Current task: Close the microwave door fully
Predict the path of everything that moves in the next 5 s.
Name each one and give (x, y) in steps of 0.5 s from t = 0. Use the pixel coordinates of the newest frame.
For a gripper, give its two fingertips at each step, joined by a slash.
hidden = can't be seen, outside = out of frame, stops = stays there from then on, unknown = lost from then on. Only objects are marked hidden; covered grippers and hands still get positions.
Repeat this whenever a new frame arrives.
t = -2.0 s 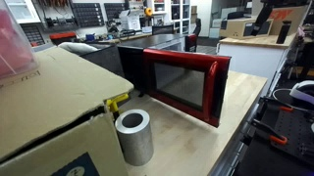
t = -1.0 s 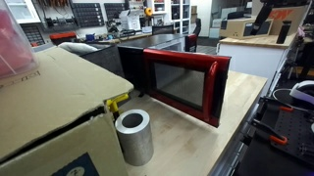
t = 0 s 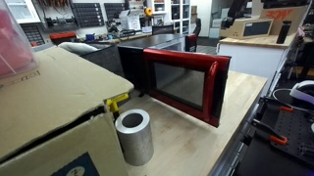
red microwave door: (183, 84) (183, 84) (183, 84) (183, 84) (183, 84) (183, 84) (183, 84) (183, 84) (183, 84) (184, 83) (188, 79)
gripper: (229, 25)/(226, 27) (212, 22)/(212, 25) (199, 25)/(203, 29) (192, 25)/(198, 30) (193, 28)/(198, 33) (175, 35)/(185, 40) (162, 51)/(173, 55) (167, 67)/(170, 68) (179, 67)/(179, 68) (184, 66)/(184, 66) (189, 66)/(189, 66)

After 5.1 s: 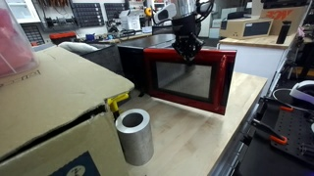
red microwave door: (188, 79) (188, 74) (184, 71) (180, 68) (180, 67) (179, 67) (178, 66) (175, 65) (174, 65) stops
gripper: (190, 65)/(190, 65) (195, 59)/(195, 59) (201, 54)/(201, 54) (198, 47)/(198, 47) (192, 47)/(193, 47) (190, 49)/(190, 49) (188, 47)/(188, 47) (181, 43)/(181, 43) (178, 45)/(178, 45) stops

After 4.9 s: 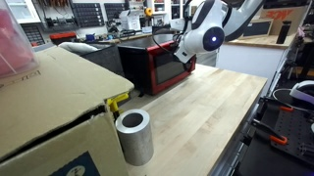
gripper: (176, 45)/(176, 45) (176, 45)/(176, 45) (175, 45)/(175, 45) (174, 45)/(174, 45) (176, 45)/(176, 45) (196, 46)/(196, 46) (197, 44)/(197, 44) (194, 48)/(194, 48) (185, 56)/(185, 56) (184, 54)/(185, 54) (182, 50)/(182, 50)

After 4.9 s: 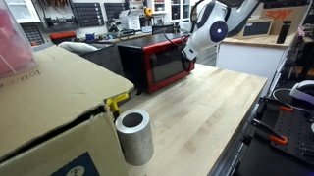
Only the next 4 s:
gripper: (183, 51)/(183, 51) (181, 49)/(181, 49) (175, 56)/(182, 57) (181, 52)/(197, 57) (191, 49)/(205, 57) (199, 22)/(210, 27) (203, 8)/(206, 11) (209, 0)/(204, 2) outside

